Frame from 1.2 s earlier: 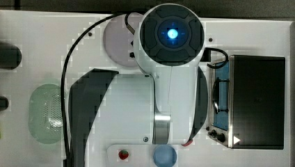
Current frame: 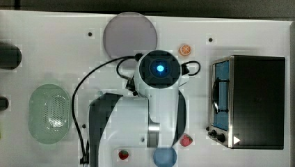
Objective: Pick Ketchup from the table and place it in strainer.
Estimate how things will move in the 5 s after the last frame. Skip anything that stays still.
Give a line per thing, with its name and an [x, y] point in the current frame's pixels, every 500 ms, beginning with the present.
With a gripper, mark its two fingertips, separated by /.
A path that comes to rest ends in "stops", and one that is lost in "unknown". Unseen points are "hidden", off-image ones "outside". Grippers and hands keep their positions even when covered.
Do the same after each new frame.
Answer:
red ketchup bottle: hidden hidden hidden [146, 95] [145, 94] [145, 94] [138, 94] [103, 97] [66, 113] [52, 115] [53, 114]
gripper: [162, 98]/[137, 90] [156, 94]/[134, 97] [155, 90]/[135, 94] [154, 97]/[136, 101] [152, 95]/[139, 97] [153, 95]/[140, 98] [151, 95]/[134, 99] [107, 99]/[89, 103] [70, 116]/[53, 117] [54, 120]/[37, 120] [57, 121]/[37, 119]

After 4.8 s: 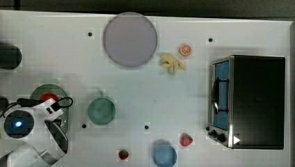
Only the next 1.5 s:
red ketchup bottle: [51, 116] [56, 112] [56, 112] hidden
gripper: [54, 121]/[37, 119] [61, 119]/[38, 117] [66, 109]/[41, 105] [90, 98]/[64, 84]

